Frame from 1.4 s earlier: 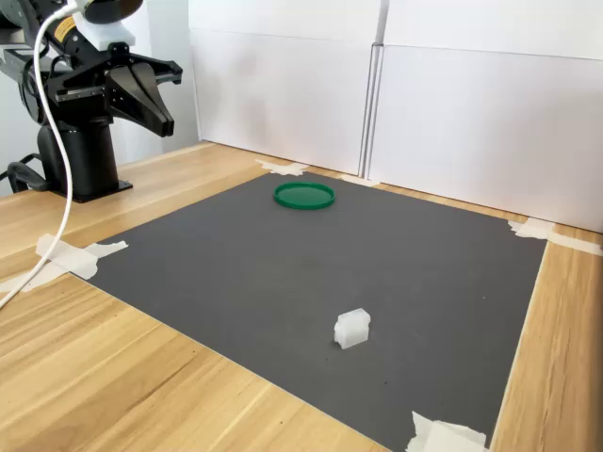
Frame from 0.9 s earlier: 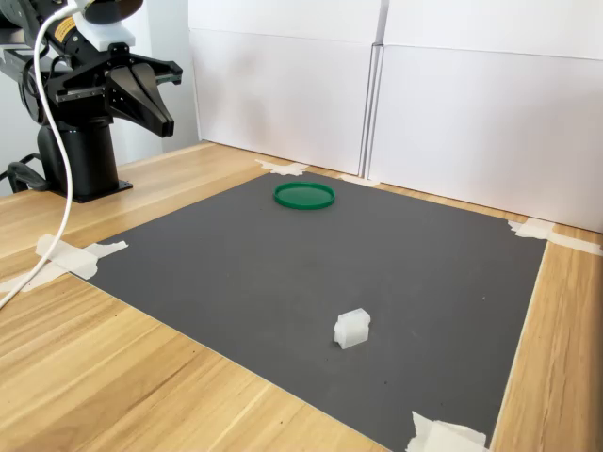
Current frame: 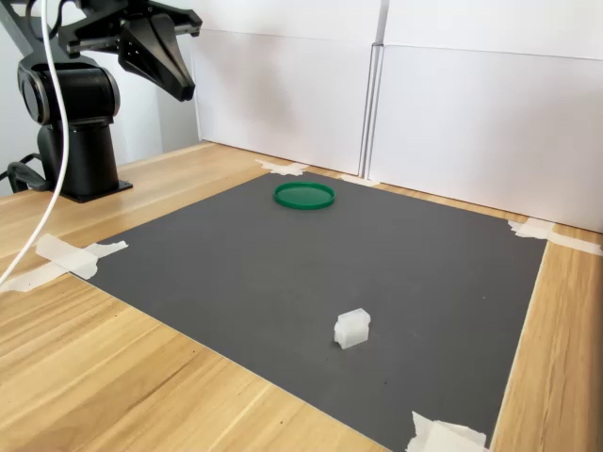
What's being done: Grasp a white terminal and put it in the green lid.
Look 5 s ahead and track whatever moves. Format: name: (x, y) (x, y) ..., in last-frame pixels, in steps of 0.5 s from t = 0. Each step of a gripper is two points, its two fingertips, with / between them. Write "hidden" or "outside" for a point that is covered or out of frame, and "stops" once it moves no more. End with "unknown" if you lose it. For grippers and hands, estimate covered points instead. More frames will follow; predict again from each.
gripper: (191, 100)/(191, 100) (260, 106)/(260, 106) (310, 144)/(310, 144) (337, 180)/(337, 180) (317, 223)/(319, 224) (332, 201)/(353, 229) (329, 222)/(354, 258) (327, 261)/(355, 306) (328, 278)/(359, 329) (334, 294)/(368, 346) (330, 310)/(363, 360)

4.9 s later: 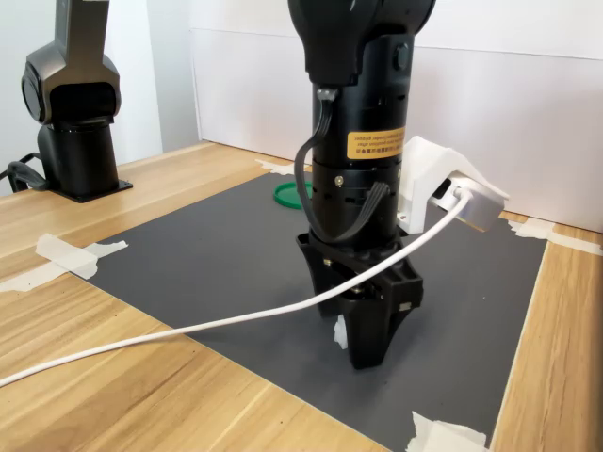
white terminal block: (352, 329) (352, 329) (392, 168) (338, 115) (299, 153) (312, 163) (304, 177) (298, 188) stops
gripper: (330, 308)/(365, 361) (341, 326)/(345, 334) (380, 178)/(387, 181) (332, 119)/(338, 120) (296, 155)/(301, 156) (309, 164)/(314, 165) (303, 176)/(308, 178) (293, 187)/(302, 190) (302, 155)/(331, 160) (358, 9)/(364, 3) outside

